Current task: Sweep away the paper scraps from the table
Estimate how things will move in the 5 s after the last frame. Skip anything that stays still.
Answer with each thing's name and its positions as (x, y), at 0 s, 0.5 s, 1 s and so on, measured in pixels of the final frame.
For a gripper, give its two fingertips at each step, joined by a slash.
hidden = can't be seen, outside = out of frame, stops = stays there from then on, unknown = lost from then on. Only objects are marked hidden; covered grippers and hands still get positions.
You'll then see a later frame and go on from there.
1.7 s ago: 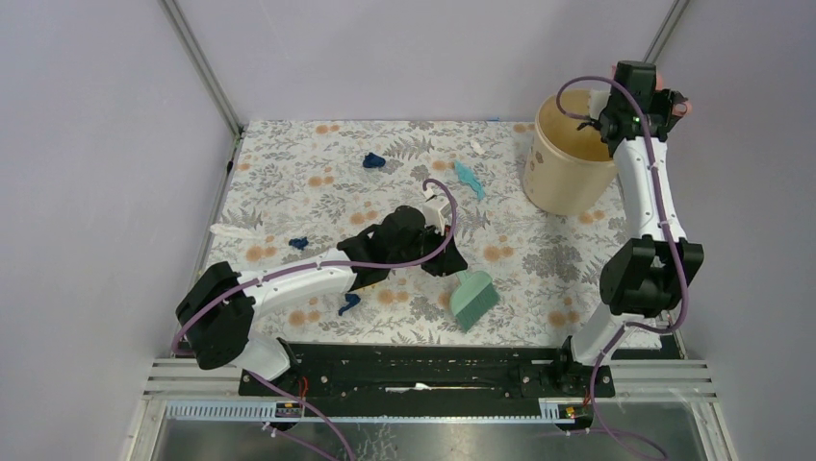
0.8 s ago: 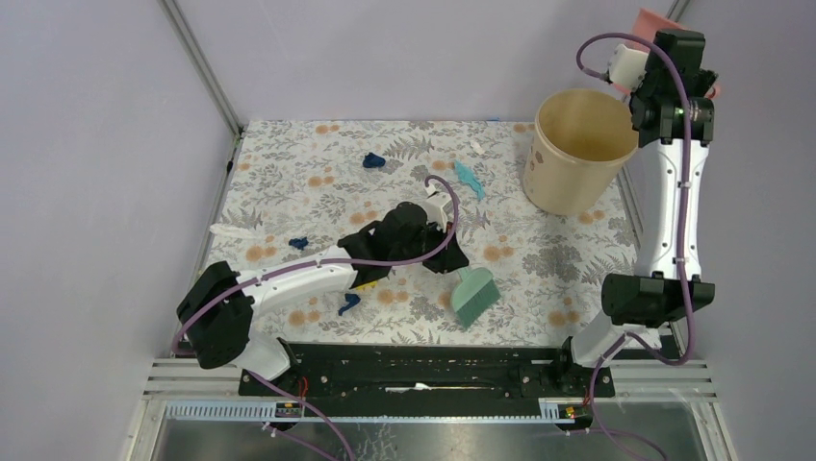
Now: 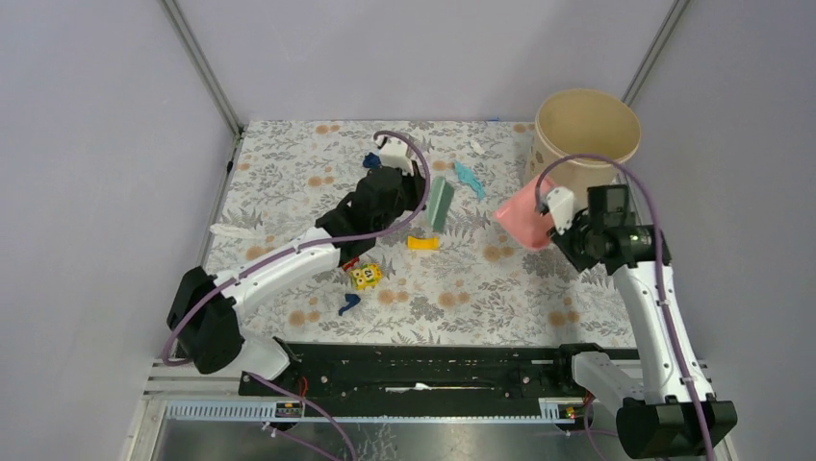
pink dustpan: (527, 215) (520, 258) (516, 286) (515, 293) (515, 291) (520, 289) (526, 294) (528, 298) (520, 292) (508, 288) (507, 290)
green hand brush: (439, 202) hidden (459, 144) (461, 139) (469, 147) hidden hidden hidden hidden (485, 248) (483, 243)
light blue paper scrap: (469, 180) (469, 180) (469, 180) (469, 180) (470, 182) hidden (462, 257) (460, 257) (460, 257) (475, 271) (486, 284)
small white paper scrap: (477, 146) hidden hidden hidden hidden hidden (486, 248) (486, 248) (486, 248) hidden hidden
robot's left gripper: (426, 182)/(428, 182) (479, 123)/(481, 125) (472, 147)/(473, 149) (474, 131)/(476, 133) (485, 147)/(486, 149) (494, 188)/(495, 190) (483, 223)/(483, 225) (465, 192)/(467, 195) (470, 212)/(473, 214) (486, 232)/(488, 234) (492, 234)/(494, 236)
robot's right gripper: (568, 258)/(577, 250) (563, 302)/(570, 294) (557, 318)/(563, 311) (556, 322)/(563, 314) (557, 321)/(564, 313) (562, 317)/(569, 310) (574, 320)/(581, 311) (575, 321)/(581, 313) (564, 314)/(570, 306) (551, 312)/(556, 304) (546, 312)/(551, 305)

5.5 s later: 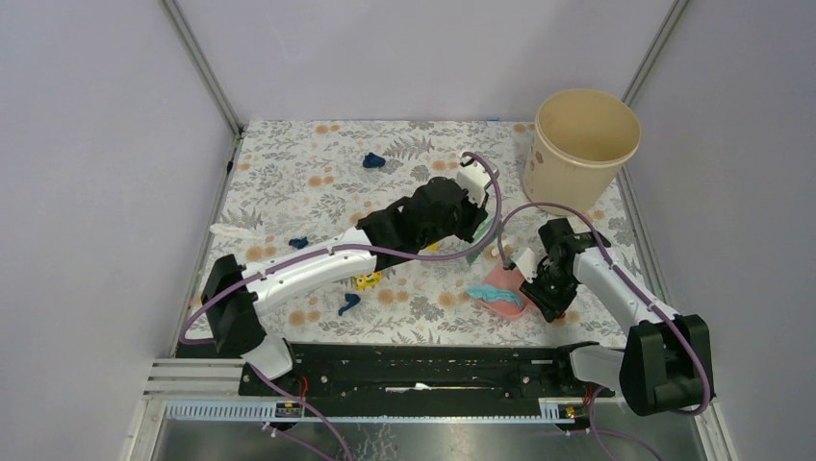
pink dustpan: (507, 292) (516, 293) (525, 286) (520, 275) (514, 273) (502, 276) (495, 275) (491, 276) (466, 294) (451, 306) (447, 309)
green hand brush: (482, 237) (476, 225) (494, 223) (506, 248) (502, 237) (488, 235) (482, 230) (433, 227) (356, 279) (330, 307) (354, 314)
light blue paper scrap: (495, 295) (502, 292) (511, 280) (515, 285) (501, 274) (490, 268) (487, 278) (488, 284) (459, 302) (443, 316) (441, 322)
curved dark blue paper scrap: (349, 303) (349, 303) (349, 303) (349, 303) (349, 303) (349, 303) (349, 303) (349, 303) (349, 303) (355, 305) (380, 312)
robot's left gripper: (484, 212)/(487, 214) (476, 189)/(478, 191) (502, 194)/(504, 195) (510, 216)/(512, 217) (502, 203)/(504, 204) (481, 198)/(484, 199) (470, 192)/(472, 192) (421, 192)/(423, 193) (340, 236)/(343, 236) (323, 270)/(326, 270) (355, 277)/(358, 277)
robot's right gripper: (547, 320)/(553, 312) (555, 323)/(561, 316) (564, 313)/(572, 306) (556, 307)/(564, 300) (546, 307)/(553, 300) (538, 306)/(544, 298) (532, 308)/(538, 300) (533, 311)/(538, 303) (513, 310)/(516, 300) (496, 322)/(498, 312) (496, 325)/(498, 314)

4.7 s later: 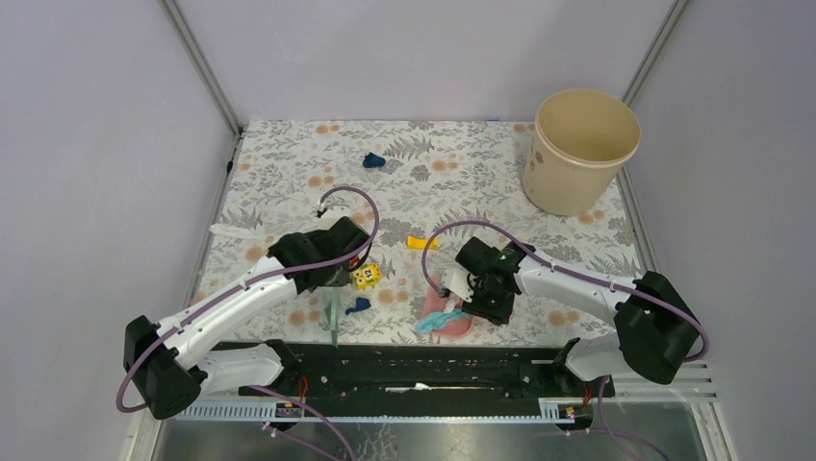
pink dustpan: (447, 308) (447, 309) (447, 309) (447, 309) (452, 304) (457, 278) (461, 247) (453, 214) (455, 212) (458, 214) (465, 216)
green hand brush: (334, 312) (369, 316) (392, 314) (410, 311) (409, 296) hidden hidden hidden hidden (437, 191) (433, 202)
light blue paper scrap: (440, 321) (442, 322) (450, 323) (457, 323) (461, 321) (464, 296) (467, 265) (458, 230) (458, 226) (461, 227) (468, 233)
large dark blue paper scrap: (374, 160) (374, 160) (374, 160) (374, 160) (374, 160) hidden hidden hidden (397, 166) (452, 202) (450, 217)
curved dark blue paper scrap: (358, 306) (396, 317) (419, 317) (439, 316) (444, 310) (448, 285) (452, 255) (443, 221) (444, 219) (446, 218) hidden
robot's left gripper: (334, 274)/(337, 275) (367, 279)/(370, 279) (389, 278)/(392, 278) (413, 274)/(415, 274) (408, 257)/(411, 257) (397, 194)/(400, 194) (364, 147)/(367, 147) (362, 138)/(365, 138) (394, 130)/(396, 131) (452, 171)/(454, 173) (436, 166)/(439, 167)
robot's right gripper: (496, 323)/(498, 313) (501, 330)/(504, 315) (504, 328)/(506, 318) (505, 327)/(506, 317) (511, 322)/(513, 312) (517, 304)/(520, 295) (515, 278)/(519, 269) (500, 247)/(504, 239) (502, 239)/(507, 232) (504, 242)/(509, 235) (515, 257)/(521, 250)

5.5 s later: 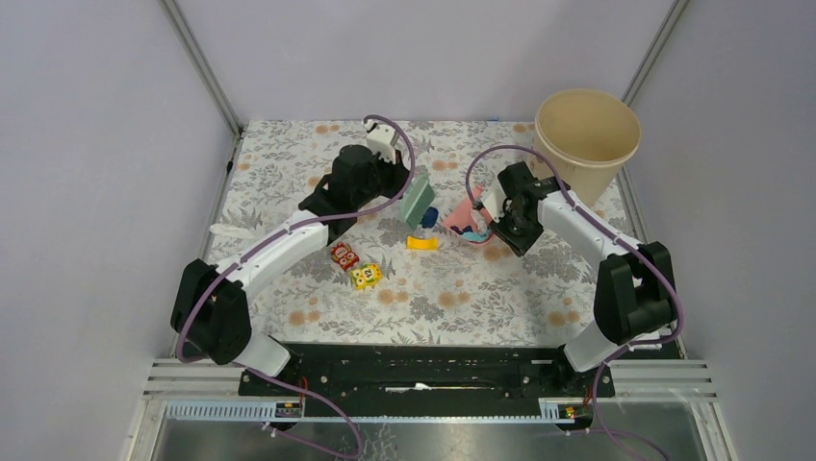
pink dustpan: (469, 218) (479, 237) (479, 236) (477, 234) (472, 226) (485, 194) (514, 146) (555, 103) (613, 84) (643, 88) (645, 81)
green hand brush: (416, 199) (400, 197) (423, 202) (441, 205) (427, 189) (401, 180) (381, 181) (369, 184) (375, 186) stops
light blue paper scrap: (476, 236) (481, 247) (478, 242) (477, 247) (477, 244) (491, 215) (515, 170) (550, 129) (597, 116) hidden (585, 129)
large dark blue paper scrap: (428, 218) (427, 216) (443, 222) (460, 228) (464, 223) (479, 190) (508, 142) (549, 99) (598, 94) (597, 111) hidden
curved dark blue paper scrap: (462, 230) (470, 242) (465, 238) (468, 241) (467, 238) (479, 206) (503, 159) (540, 114) (590, 103) hidden hidden
robot's left gripper: (409, 172)/(411, 173) (396, 165)/(399, 166) (409, 172)/(412, 172) (429, 176)/(431, 175) (414, 164)/(415, 163) (362, 146)/(364, 146) (352, 152)/(354, 152) (355, 155)/(358, 155) (361, 157)/(364, 157) stops
robot's right gripper: (519, 254)/(525, 247) (525, 263)/(530, 255) (522, 259)/(527, 251) (518, 261)/(523, 254) (517, 261)/(523, 254) (518, 240)/(525, 233) (532, 201)/(541, 194) (583, 171)/(594, 166) (654, 141)/(666, 132) (686, 122)/(692, 110) (693, 118)/(699, 106)

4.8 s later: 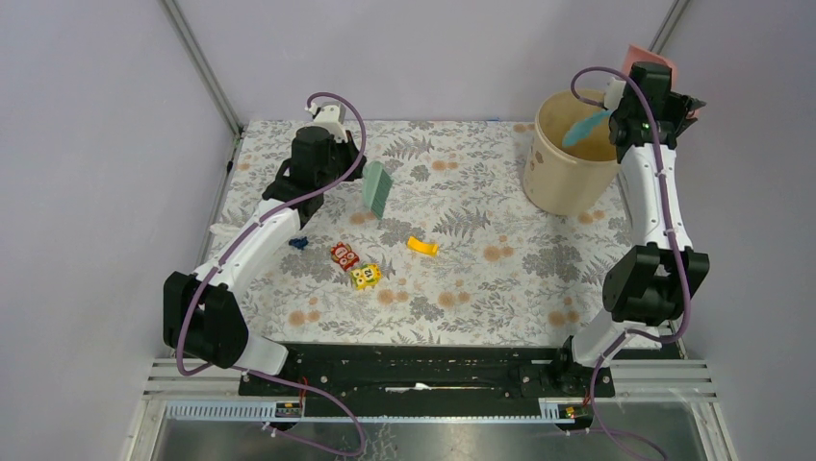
pink dustpan: (650, 79) (634, 85) (544, 136) (507, 179) (470, 221) (480, 231) (484, 236) (486, 236) stops
green hand brush: (375, 187) (375, 187) (344, 190) (313, 215) (282, 242) (307, 220) (319, 207) (307, 214) (296, 219) (232, 190) (305, 199)
small dark blue paper scrap: (298, 242) (298, 242) (298, 242) (298, 242) (298, 242) (319, 229) (356, 221) (390, 226) (420, 230) stops
robot's left gripper: (362, 158)/(364, 158) (361, 158)/(364, 158) (330, 155)/(333, 154) (281, 174)/(284, 173) (273, 197)/(276, 196) (306, 190)/(308, 190) (380, 153)/(383, 153) (383, 151)/(386, 151) (276, 174)/(279, 174) (229, 173)/(231, 173) (276, 169)/(279, 169)
robot's right gripper: (695, 116)/(701, 104) (681, 128)/(689, 117) (591, 190)/(600, 182) (503, 232)/(508, 223) (515, 251)/(519, 243) (529, 259)/(534, 252) (526, 265)/(531, 257) (531, 266)/(536, 260) (532, 266)/(537, 260) (534, 271)/(539, 264) (535, 273)/(541, 266)

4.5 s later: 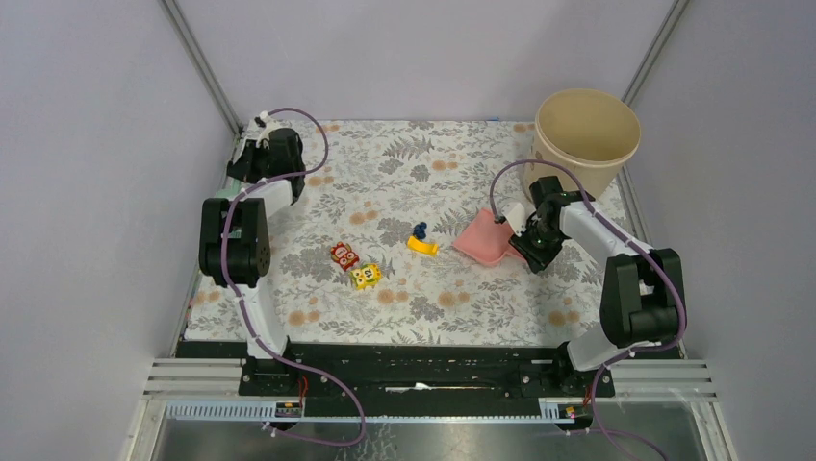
pink dustpan: (487, 239) (489, 241) (492, 243) (497, 242) (498, 240) (496, 238) (495, 236) (492, 235) (488, 231) (490, 226) (492, 218)
green hand brush: (232, 190) (306, 199) (377, 203) (402, 190) (409, 182) (437, 195) (465, 207) (454, 193) (438, 198) (449, 213) (418, 200)
small dark blue paper scrap: (420, 230) (420, 230) (420, 231) (440, 232) (458, 235) (464, 240) (469, 244) (466, 238) (466, 235) (483, 240) (487, 233)
long white paper scrap: hidden hidden (409, 216) (416, 214) (431, 216) (455, 226) (480, 236) (480, 231) (477, 227) (487, 228) (491, 223)
robot's left gripper: (229, 173)/(231, 173) (278, 168)/(281, 169) (403, 156)/(406, 157) (423, 146)/(426, 147) (406, 142)/(409, 143) (415, 154)/(418, 155) (471, 166)/(473, 166) (457, 138)/(460, 138) (430, 151)/(432, 151) (455, 172)/(457, 173) (413, 158)/(416, 158)
robot's right gripper: (534, 271)/(539, 264) (535, 273)/(541, 266) (540, 274)/(545, 267) (549, 267)/(553, 260) (550, 264)/(554, 257) (549, 263)/(553, 256) (545, 261)/(549, 254) (543, 265)/(547, 258) (536, 260)/(541, 253) (536, 259)/(541, 252) (544, 255)/(549, 247)

